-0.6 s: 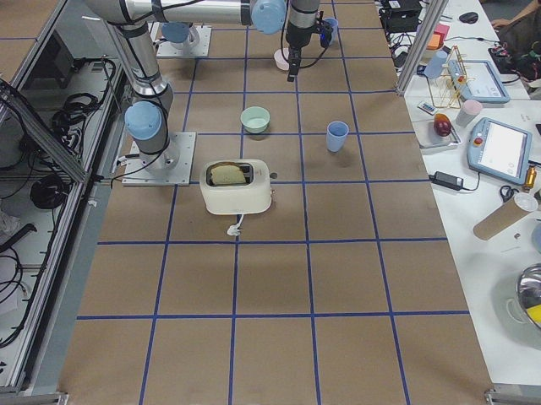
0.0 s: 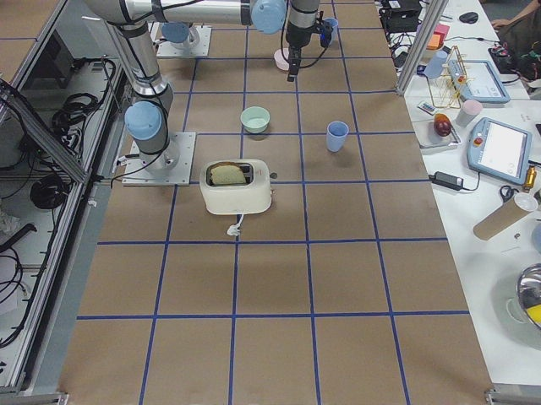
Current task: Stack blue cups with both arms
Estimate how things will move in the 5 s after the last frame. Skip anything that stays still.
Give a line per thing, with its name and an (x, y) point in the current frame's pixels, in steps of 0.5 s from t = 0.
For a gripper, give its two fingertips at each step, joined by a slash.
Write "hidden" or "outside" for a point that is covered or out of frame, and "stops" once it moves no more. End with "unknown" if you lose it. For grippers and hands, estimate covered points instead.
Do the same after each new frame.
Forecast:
blue cup: (337, 136) (337, 136) (337, 136) (337, 136) (337, 136) (337, 136) (337, 136) (336, 137) (336, 137) (336, 135) (337, 115)
right gripper: (291, 81)/(292, 75) (293, 82)/(293, 76) (294, 83)/(295, 76) (300, 87)/(300, 80) (321, 105)/(321, 98) (342, 123)/(341, 115) (345, 137)/(344, 129) (345, 145)/(344, 137) (342, 145)/(341, 140) (340, 143)/(340, 139) (339, 121)/(339, 118)
left gripper: outside outside outside (313, 25)/(313, 21) (323, 31)/(323, 27) (333, 36)/(333, 33) (330, 60)/(330, 57) (325, 66)/(326, 63) (321, 56)/(321, 51) (310, 38)/(311, 33) (296, 18)/(297, 13)

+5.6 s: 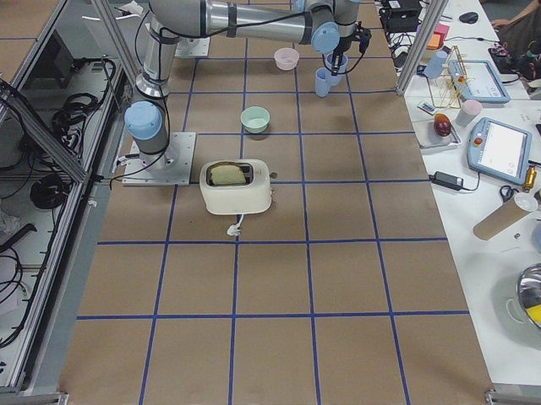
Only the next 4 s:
blue cup: (336, 70) (332, 67) (328, 64) (326, 64) (325, 69) (325, 73) stops
right gripper: (335, 74)/(335, 71) (331, 71)/(331, 68) (327, 68)/(327, 65) (326, 68)/(326, 64) (328, 70)/(328, 65) (330, 72)/(329, 66) (328, 76)/(328, 70) (315, 82)/(315, 76) (303, 87)/(304, 80)

